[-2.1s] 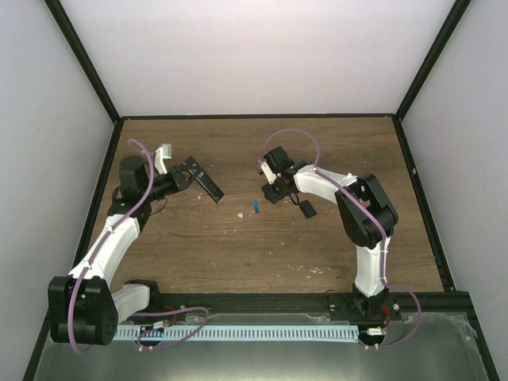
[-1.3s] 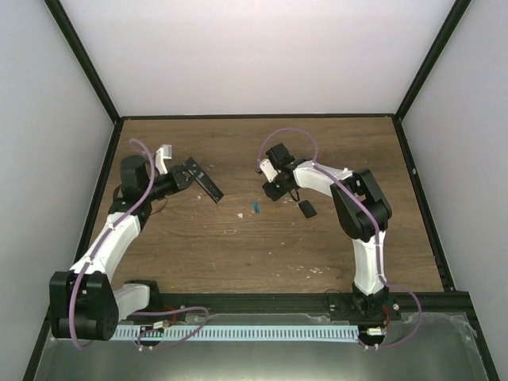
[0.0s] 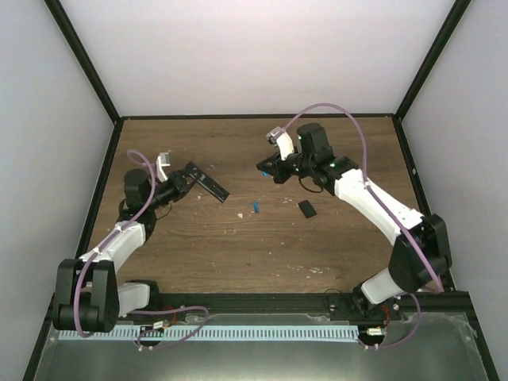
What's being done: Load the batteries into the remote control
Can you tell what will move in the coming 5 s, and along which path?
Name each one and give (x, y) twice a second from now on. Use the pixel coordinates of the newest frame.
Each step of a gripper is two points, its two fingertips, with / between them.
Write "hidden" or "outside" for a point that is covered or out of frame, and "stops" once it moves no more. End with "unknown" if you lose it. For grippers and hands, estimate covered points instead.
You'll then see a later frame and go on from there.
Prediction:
black remote control: (207, 183) (221, 178) (225, 176) stops
blue battery: (264, 173) (247, 182) (239, 188) (239, 188) (239, 187) (236, 184) (236, 185) (237, 187) stops
robot's left gripper: (201, 173)/(202, 172) (219, 170)/(219, 169) stops
robot's right gripper: (260, 165)/(261, 164) (240, 174)/(241, 173) (233, 182)/(234, 181) (233, 180)/(234, 179) (233, 182)/(234, 180) (233, 182)/(236, 178) (237, 179)/(245, 168) (246, 159)/(258, 149) (246, 166)/(254, 168) (241, 174)/(247, 180) (233, 177)/(238, 182)

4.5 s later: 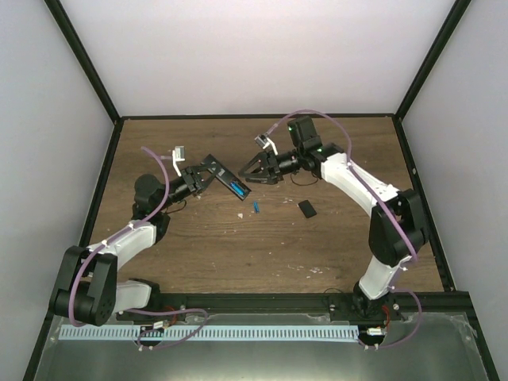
black remote control: (227, 177) (227, 177) (227, 178) (227, 178) (226, 177) (226, 177) (226, 177) (226, 178) (227, 178) (226, 177) (217, 173)
robot's right gripper: (241, 175)/(246, 180) (233, 177)/(238, 182) (231, 180)/(235, 185) (230, 182)/(234, 186) (230, 184)/(234, 187) (230, 184)/(233, 187) (231, 185)/(233, 187) (231, 186)/(233, 188) (232, 190)/(233, 191) (233, 190)/(233, 190) (243, 183)/(248, 182)

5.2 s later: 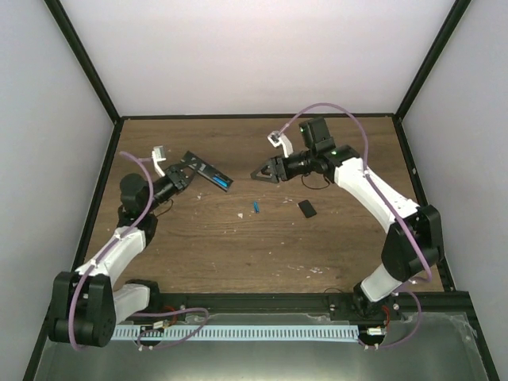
black remote control: (207, 171) (203, 177) (200, 181) (201, 181) (205, 184) (224, 198) (229, 195) stops
blue battery: (220, 182) (215, 187) (212, 190) (213, 191) (217, 195) (232, 211) (237, 207) stops
blue battery: (256, 207) hidden hidden hidden hidden (249, 199) (249, 206) (247, 204) (244, 202) stops
robot's left gripper: (201, 163)/(201, 162) (193, 172)/(194, 171) (193, 173)/(194, 172) (193, 172)/(194, 171) (199, 176)/(200, 175) (219, 188)/(220, 187) (226, 184)/(226, 183) stops
robot's right gripper: (254, 176)/(262, 172) (262, 209)/(273, 204) (256, 214)/(265, 209) (258, 210)/(261, 208) (264, 211)/(265, 210) (255, 203)/(256, 202) (255, 210)/(256, 210) (252, 208)/(253, 208) (249, 207)/(250, 207) stops

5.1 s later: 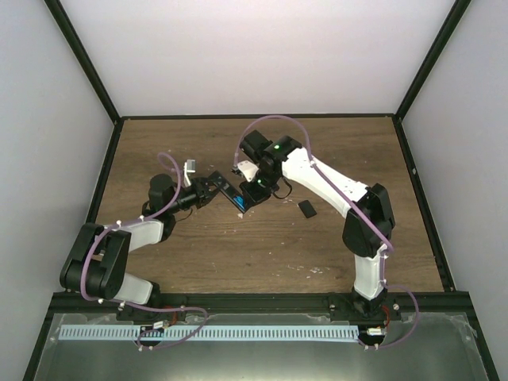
black remote control: (229, 192) (229, 192) (229, 192) (229, 190) (228, 185) (226, 181) stops
blue battery: (239, 204) (239, 204) (239, 203) (240, 201) (239, 196) (237, 190) (237, 190) stops
blue battery: (240, 201) (240, 201) (241, 200) (242, 198) (241, 193) (239, 188) (238, 187) stops
robot's left gripper: (226, 183)/(226, 182) (225, 183)/(225, 182) (225, 182)/(225, 182) (226, 182)/(226, 181) (223, 176)/(222, 175) (219, 172)/(218, 171) stops
robot's right gripper: (247, 205)/(248, 205) (246, 204)/(249, 202) (244, 203)/(250, 199) (237, 193)/(250, 186) (254, 171)/(266, 168) (251, 175)/(259, 176) (248, 181)/(255, 184) (244, 186)/(250, 190) (241, 189)/(246, 191) (241, 187)/(244, 188) (240, 185)/(242, 186)

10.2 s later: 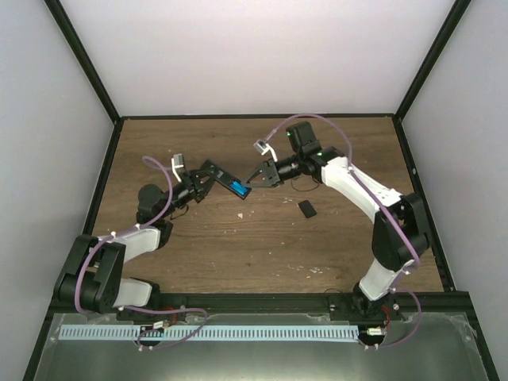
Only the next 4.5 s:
black remote control: (226, 179) (223, 184) (220, 185) (218, 184) (214, 184) (208, 192) (199, 210) (196, 206) (194, 207) (203, 215)
blue battery: (237, 189) (234, 194) (232, 196) (230, 195) (226, 194) (221, 201) (212, 217) (210, 211) (209, 213) (215, 222)
blue battery: (240, 187) (237, 192) (234, 193) (232, 192) (228, 191) (222, 198) (214, 214) (211, 209) (210, 210) (217, 219)
black battery cover: (307, 209) (307, 209) hidden hidden hidden hidden (293, 198) (266, 192) (250, 198) (246, 195)
robot's left gripper: (219, 170)/(219, 169) (217, 175)/(217, 174) (215, 177)/(215, 176) (212, 175)/(212, 174) (209, 174)/(209, 173) (201, 182)/(202, 181) (191, 204)/(192, 203) (187, 199)/(188, 198) (186, 201)/(186, 200) (195, 207)/(196, 206)
robot's right gripper: (244, 183)/(246, 183) (279, 179)/(291, 177) (304, 211)/(322, 206) (302, 214)/(319, 208) (303, 214)/(317, 209) (305, 213)/(314, 210) (295, 205)/(302, 201) (266, 199)/(271, 193) (251, 203)/(254, 196) (250, 201)/(253, 194)

